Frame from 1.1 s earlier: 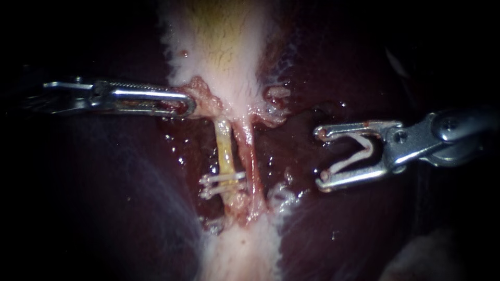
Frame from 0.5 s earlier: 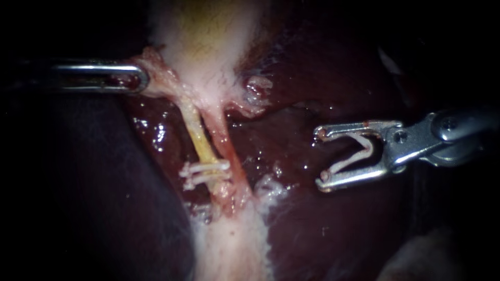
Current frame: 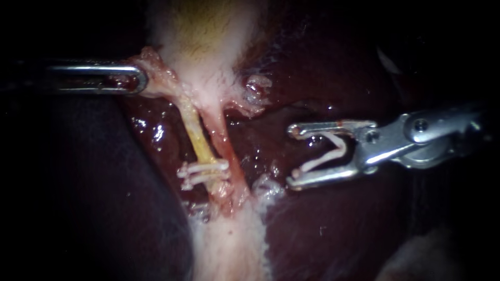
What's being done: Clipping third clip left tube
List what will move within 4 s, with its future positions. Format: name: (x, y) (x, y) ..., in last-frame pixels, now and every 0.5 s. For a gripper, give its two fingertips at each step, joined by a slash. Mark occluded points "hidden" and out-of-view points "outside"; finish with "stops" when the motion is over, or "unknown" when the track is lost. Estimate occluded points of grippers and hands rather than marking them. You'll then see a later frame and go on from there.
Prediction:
white surgical clip: (322, 151) (248, 155) (229, 149) (227, 142) (211, 139) (202, 133) (195, 128) (194, 121) (192, 115)
left gripper: (146, 77)/(144, 83) (152, 83)/(149, 87) stops
right gripper: (290, 130)/(288, 183) (219, 136)/(216, 184) (203, 131)/(195, 178) (204, 124)/(190, 171) (192, 119)/(181, 164) (181, 116)/(171, 160) (173, 114)/(162, 154) (168, 113)/(162, 139) (163, 113)/(162, 123)

